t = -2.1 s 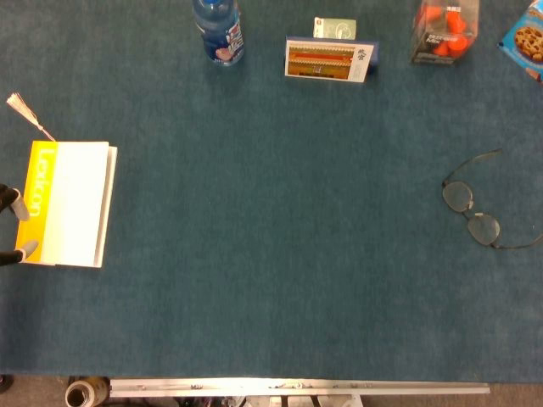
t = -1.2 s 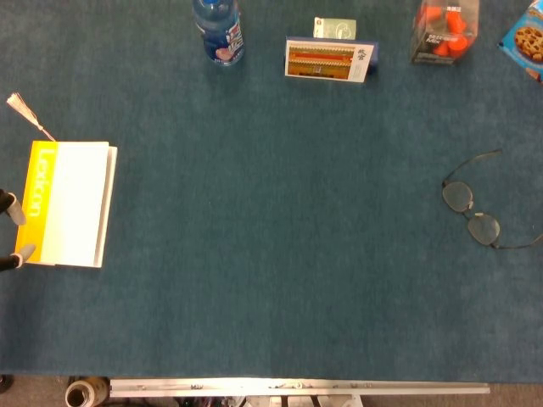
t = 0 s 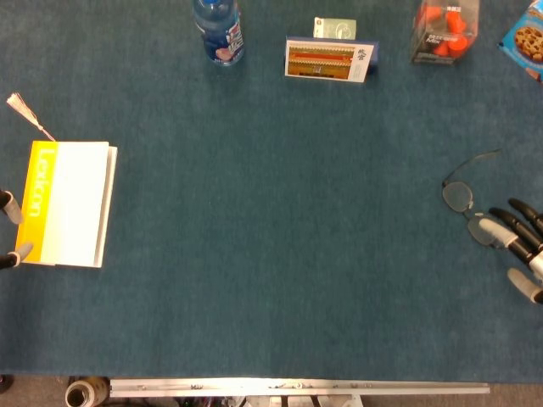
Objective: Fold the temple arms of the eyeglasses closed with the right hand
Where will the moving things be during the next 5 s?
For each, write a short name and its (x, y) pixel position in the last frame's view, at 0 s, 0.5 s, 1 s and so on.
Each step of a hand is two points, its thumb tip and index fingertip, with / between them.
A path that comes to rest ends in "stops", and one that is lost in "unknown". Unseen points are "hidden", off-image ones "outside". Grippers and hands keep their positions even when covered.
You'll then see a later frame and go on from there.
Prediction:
right hand: (510, 270)/(481, 221) (506, 277)/(473, 236) (496, 286)/(463, 246) (481, 293)/(448, 257) (481, 290)/(456, 272) (485, 287)/(472, 283) (497, 282)/(486, 277) (512, 276)/(501, 271) (526, 269)/(517, 264) (531, 261)/(522, 256) (524, 267)/(515, 262)

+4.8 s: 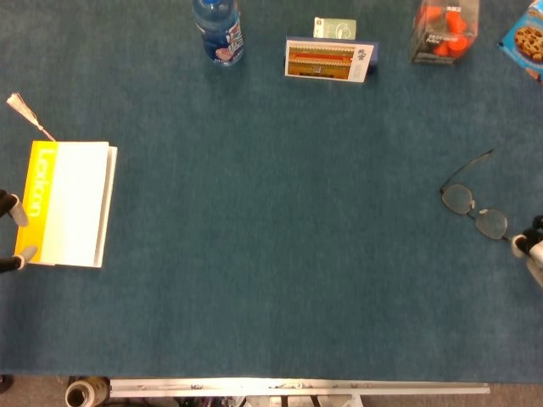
right hand: (528, 261)/(518, 256) (520, 275)/(510, 270) (511, 276)/(501, 271) (500, 275)/(491, 273) (510, 271)/(500, 269) (520, 261)/(512, 259) (534, 252)/(525, 249) (515, 270)/(504, 268) (500, 267)/(488, 259) (527, 243)/(509, 214) outside

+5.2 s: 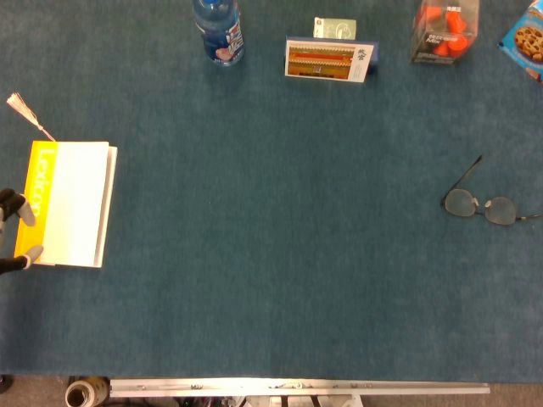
left hand: (42, 247)/(32, 225) (45, 244)/(38, 222) (45, 238)/(39, 216) (43, 237)/(37, 216) (37, 240)/(31, 218) (33, 240)/(26, 219) (30, 241)/(23, 220) (27, 243)/(20, 222) (24, 244)/(17, 223) (20, 244)/(13, 224) (19, 245)/(11, 225)

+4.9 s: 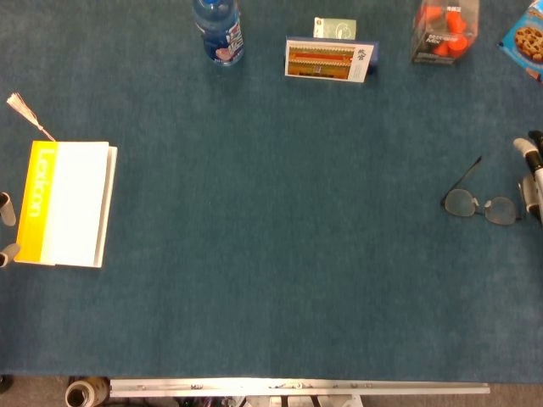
right hand: (527, 178)/(516, 142) (522, 181)/(509, 147) (524, 181)/(510, 145) (520, 186)/(507, 150) (517, 191)/(503, 156) (514, 193)/(500, 160) (512, 194)/(498, 161) (510, 199)/(498, 161) (510, 203)/(500, 160) (506, 193)/(496, 152) (497, 194)/(485, 153)

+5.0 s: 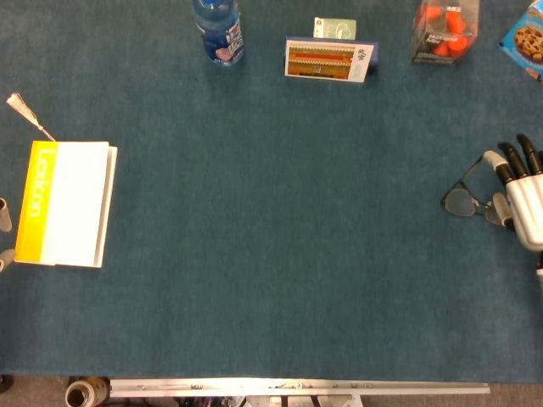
right hand: (497, 194)/(485, 153) (499, 199)/(487, 159) (502, 203)/(490, 164) (502, 203)/(490, 165) (508, 196)/(497, 153) (506, 192)/(496, 148) (452, 203)/(431, 171) (445, 203)/(423, 172) (454, 201)/(433, 170) (470, 206)/(450, 174) (482, 213)/(462, 182)

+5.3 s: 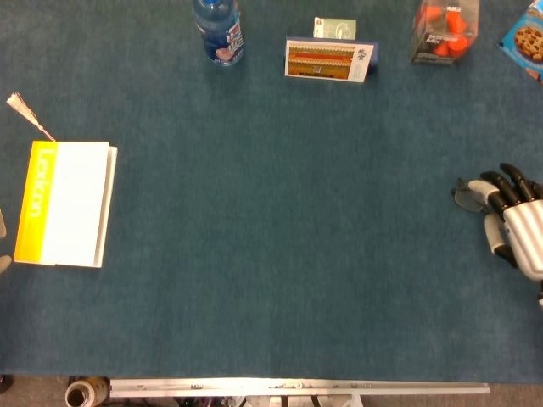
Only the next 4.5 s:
thin dark-framed eyeglasses: (489, 204) (491, 205) (493, 207) (496, 208) stops
left hand: (10, 257)/(3, 237) (10, 258)/(3, 237) (11, 257)/(3, 237) (11, 257)/(3, 237) (11, 257)/(3, 237) (12, 257)/(4, 237) (11, 257)/(3, 237) (11, 257)/(3, 237) (14, 253)/(8, 232) (20, 250)/(13, 229)
right hand: (490, 215)/(469, 184) (495, 219)/(475, 189) (497, 227)/(478, 197) (501, 235)/(482, 206) (502, 238)/(483, 209) (501, 238)/(482, 209) (502, 242)/(484, 213) (502, 243)/(484, 215) (516, 226)/(495, 191) outside

